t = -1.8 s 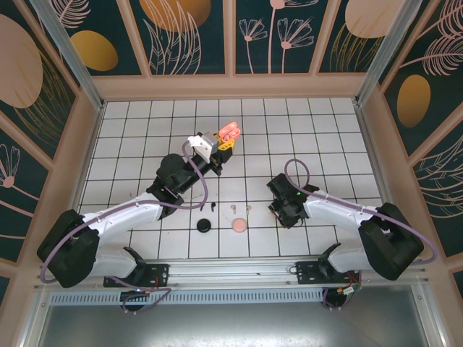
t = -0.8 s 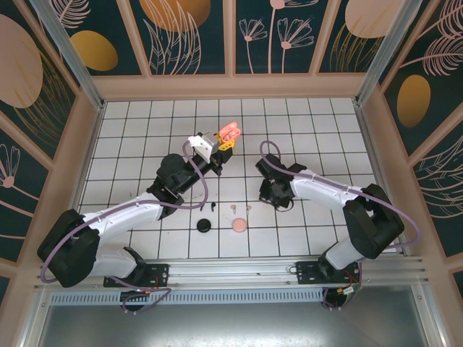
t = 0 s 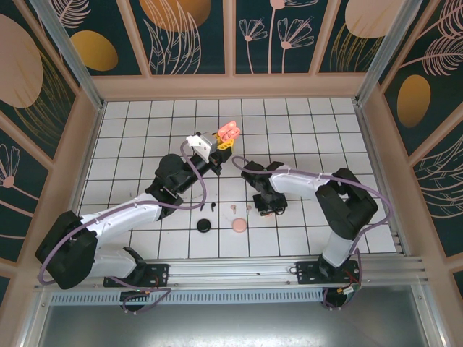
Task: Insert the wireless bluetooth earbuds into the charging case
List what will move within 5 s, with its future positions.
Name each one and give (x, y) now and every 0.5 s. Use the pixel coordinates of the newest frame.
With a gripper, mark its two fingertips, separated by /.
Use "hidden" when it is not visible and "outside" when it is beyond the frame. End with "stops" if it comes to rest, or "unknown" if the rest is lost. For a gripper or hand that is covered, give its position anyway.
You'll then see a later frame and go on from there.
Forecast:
coral rectangular charging case: (228, 133) (228, 133) (228, 133) (228, 133) (228, 133) (228, 134) (228, 134) (226, 135) (227, 141) (234, 139) (236, 138)
robot's right gripper: (267, 212)/(274, 210) (260, 200)/(274, 202) (265, 208)/(277, 213) (266, 209)/(277, 214) (267, 208)/(275, 212) (266, 208)/(273, 211) (268, 209)/(272, 212) (272, 182)/(276, 183) (270, 144)/(275, 143) (250, 111)/(255, 109) (244, 118)/(248, 116)

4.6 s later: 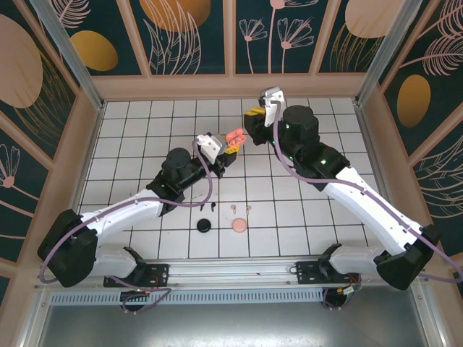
robot's right gripper: (247, 113)/(252, 111) (243, 120)/(247, 118) (243, 128)/(247, 126) (243, 129)/(247, 127) (243, 132)/(246, 130) (242, 138)/(245, 135) (241, 139)/(246, 136) (241, 139)/(249, 135) (242, 140)/(251, 134) (242, 141)/(254, 134) (246, 137)/(261, 130)

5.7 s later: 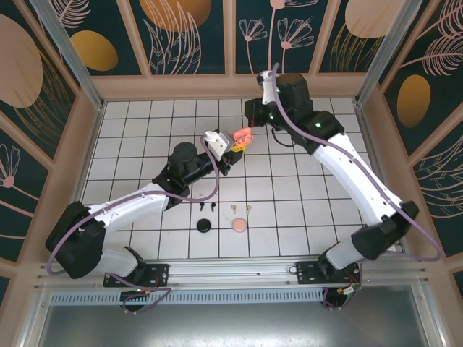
coral rectangular charging case: (242, 137) (245, 140) (249, 141) (260, 150) (269, 159) (269, 163) stops
robot's left gripper: (241, 140)/(244, 144) (244, 141)/(247, 145) (247, 144)/(250, 148) (258, 152)/(261, 155) (268, 160)/(271, 161) (268, 163)/(273, 164) (263, 164)/(270, 165) (247, 146)/(256, 148) (216, 135)/(233, 140) (189, 133)/(215, 138) (183, 133)/(210, 135)
robot's right gripper: (247, 106)/(247, 106) (240, 123)/(240, 123) (267, 136)/(267, 136) (286, 161)/(291, 163) (282, 156)/(292, 161) (281, 155)/(293, 160) (282, 155)/(294, 160) (272, 169)/(286, 174) (250, 213)/(266, 215) (233, 220)/(248, 214) (233, 222)/(246, 213)

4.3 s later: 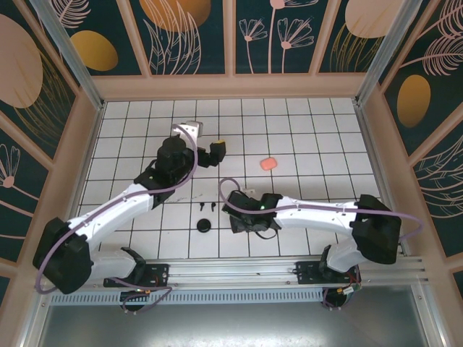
round pink charging case: (239, 225) (239, 225) (239, 225) (239, 225) (239, 225) hidden (257, 160) (256, 150) (252, 144) stops
robot's left gripper: (197, 135)/(222, 141) (184, 132)/(210, 135) (183, 133)/(209, 135) (182, 132)/(208, 134) (182, 131)/(209, 134) (184, 132)/(210, 134) (190, 141)/(213, 144) (218, 154)/(231, 159) (234, 150)/(241, 152) (243, 145)/(249, 147) (245, 145)/(250, 146)
robot's right gripper: (238, 223)/(254, 220) (232, 219)/(246, 211) (232, 224)/(245, 215) (232, 227)/(244, 218) (232, 227)/(243, 219) (231, 222)/(240, 216) (247, 168)/(257, 168) (254, 142)/(262, 148) (251, 135)/(256, 144) (247, 138)/(252, 147) (247, 138)/(252, 147)

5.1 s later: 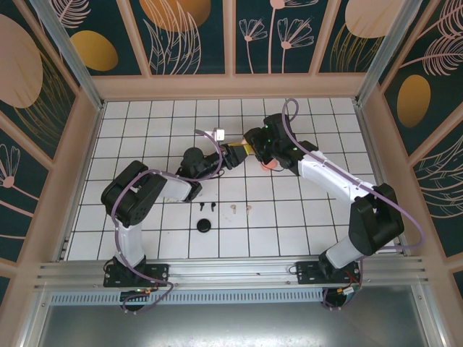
robot's right gripper: (247, 138)/(252, 147) (247, 138)/(252, 147) (248, 137)/(253, 146) (256, 125)/(264, 139) (263, 137)/(275, 140) (253, 145)/(263, 145) (253, 145)/(262, 145) (263, 148)/(272, 149) (261, 147)/(266, 147) (256, 146)/(261, 146) (255, 144)/(258, 144)

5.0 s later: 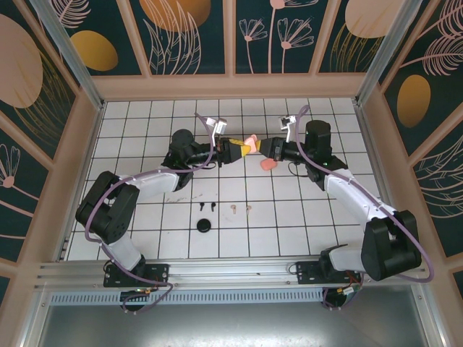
round pink charging case: (250, 144) (251, 142) (258, 148) (253, 155) (248, 159) (245, 160) (245, 159) (245, 158) (245, 158) (222, 137) (200, 125)
robot's left gripper: (249, 147)/(249, 148) (248, 144)/(250, 148) (245, 140)/(252, 150) (237, 153)/(243, 164) (239, 157)/(243, 166) (242, 157)/(245, 165) (241, 158)/(244, 164) (243, 159)/(244, 162) (244, 159)/(244, 161) (221, 139)/(224, 141) (196, 126)/(200, 127)
robot's right gripper: (255, 144)/(258, 144) (256, 144)/(256, 144) (265, 149)/(265, 149) (261, 156)/(261, 156) (255, 158)/(255, 158) (251, 160)/(251, 160) (251, 158)/(251, 158) (251, 157)/(251, 157) (250, 153)/(259, 148) (260, 154)/(272, 151) (235, 196)/(246, 194)

